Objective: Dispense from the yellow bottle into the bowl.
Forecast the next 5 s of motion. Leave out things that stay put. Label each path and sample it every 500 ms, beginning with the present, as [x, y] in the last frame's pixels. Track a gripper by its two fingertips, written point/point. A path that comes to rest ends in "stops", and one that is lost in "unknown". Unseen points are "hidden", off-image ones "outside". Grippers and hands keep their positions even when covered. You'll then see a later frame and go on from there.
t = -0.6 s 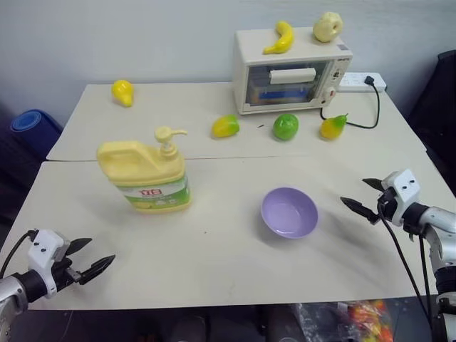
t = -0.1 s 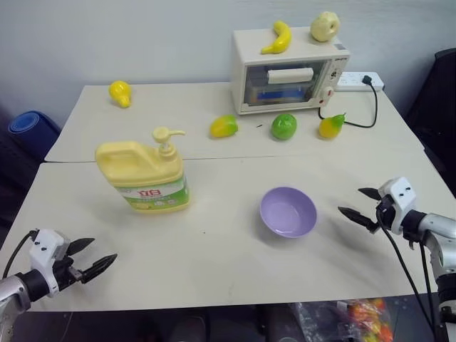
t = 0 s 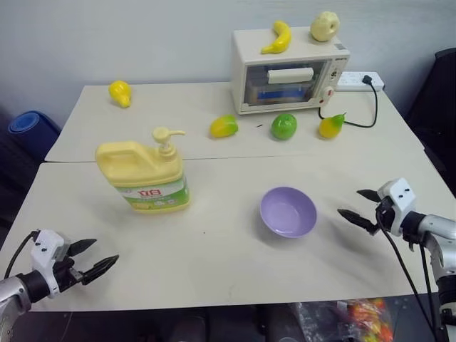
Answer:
purple bowl: [288, 212] [287, 212] [286, 212] [290, 209] [285, 201] [243, 166] [212, 146] [198, 143] [183, 140] stops
yellow pump bottle: [146, 176] [145, 176] [145, 176] [145, 176] [144, 176] [142, 176] [139, 176] [133, 178] stops
left gripper: [97, 239]/[119, 255] [137, 236]/[144, 273] [173, 232]/[168, 285] [175, 222]/[171, 273] [172, 204]/[169, 250] [146, 151]/[146, 180] [131, 118]/[131, 129] [137, 120]/[137, 127] [143, 122]/[142, 125] [138, 128]/[137, 132] [140, 129]/[139, 133]
right gripper: [356, 192]/[337, 209] [319, 204]/[304, 229] [285, 212]/[273, 242] [283, 217]/[273, 234] [276, 215]/[267, 221] [245, 184]/[238, 194] [221, 165]/[216, 178] [209, 161]/[205, 175] [197, 158]/[194, 173] [198, 159]/[195, 174] [200, 161]/[198, 175]

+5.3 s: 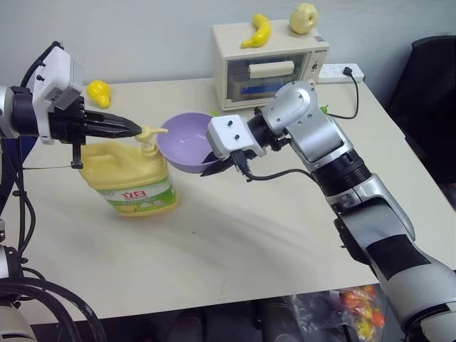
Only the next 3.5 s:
purple bowl: [189, 143] [188, 144] [187, 145] [189, 148] [191, 149] [207, 155] [238, 167] [270, 179]
yellow pump bottle: [131, 177] [131, 180] [131, 182] [131, 183] [122, 184] [122, 181] [127, 180] [132, 179]
left gripper: [142, 129]/[141, 133] [138, 135]/[137, 138] [135, 135]/[135, 139] [135, 140]/[135, 143] [125, 118]/[124, 122] [109, 118]/[111, 129] [104, 155]/[109, 184] [100, 192]/[108, 238]
right gripper: [202, 162]/[200, 176] [201, 164]/[199, 177] [200, 165]/[199, 178] [202, 167]/[200, 180] [204, 168]/[202, 181] [218, 170]/[216, 185] [247, 172]/[244, 195] [276, 174]/[273, 204]

